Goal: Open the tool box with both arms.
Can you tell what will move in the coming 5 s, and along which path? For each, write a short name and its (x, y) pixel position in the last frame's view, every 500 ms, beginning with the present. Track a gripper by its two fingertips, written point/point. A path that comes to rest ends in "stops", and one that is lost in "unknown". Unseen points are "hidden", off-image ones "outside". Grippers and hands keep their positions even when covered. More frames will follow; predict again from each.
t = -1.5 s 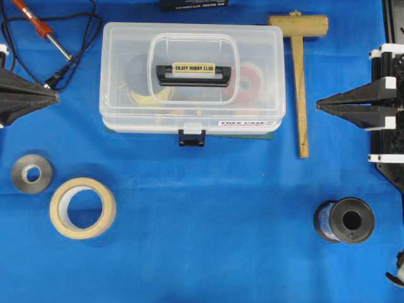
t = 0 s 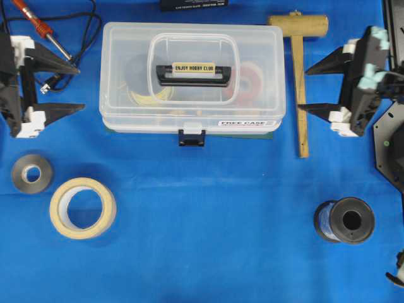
clear plastic tool box lid: (193, 76) (193, 76) (193, 76) (193, 73) (194, 65) (195, 56) (196, 46) (196, 35) (197, 24) (196, 17) (195, 16)
robot's left gripper: (79, 67)/(86, 111) (95, 66)/(103, 109) (97, 66)/(106, 108) (96, 60)/(106, 104) (90, 47)/(101, 92) (91, 35)/(104, 80) (86, 8)/(104, 52) outside/(102, 28) outside/(104, 7) outside outside
robot's right gripper: (299, 112)/(310, 74) (284, 109)/(295, 72) (281, 108)/(292, 70) (279, 106)/(290, 68) (282, 99)/(293, 58) (286, 85)/(299, 45) (291, 56)/(309, 17) (292, 33)/outside (292, 7)/outside outside outside

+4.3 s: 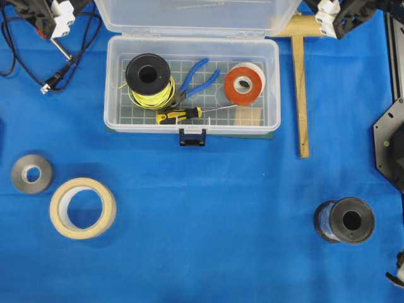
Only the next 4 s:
robot's left gripper: outside outside outside outside outside outside/(87, 17) (88, 57)/(93, 107) (70, 75)/(70, 127) (45, 88)/(44, 136)
robot's right gripper: outside outside outside outside outside (294, 18)/outside (276, 112)/(283, 67) (308, 127)/(311, 81) (329, 137)/(331, 94)

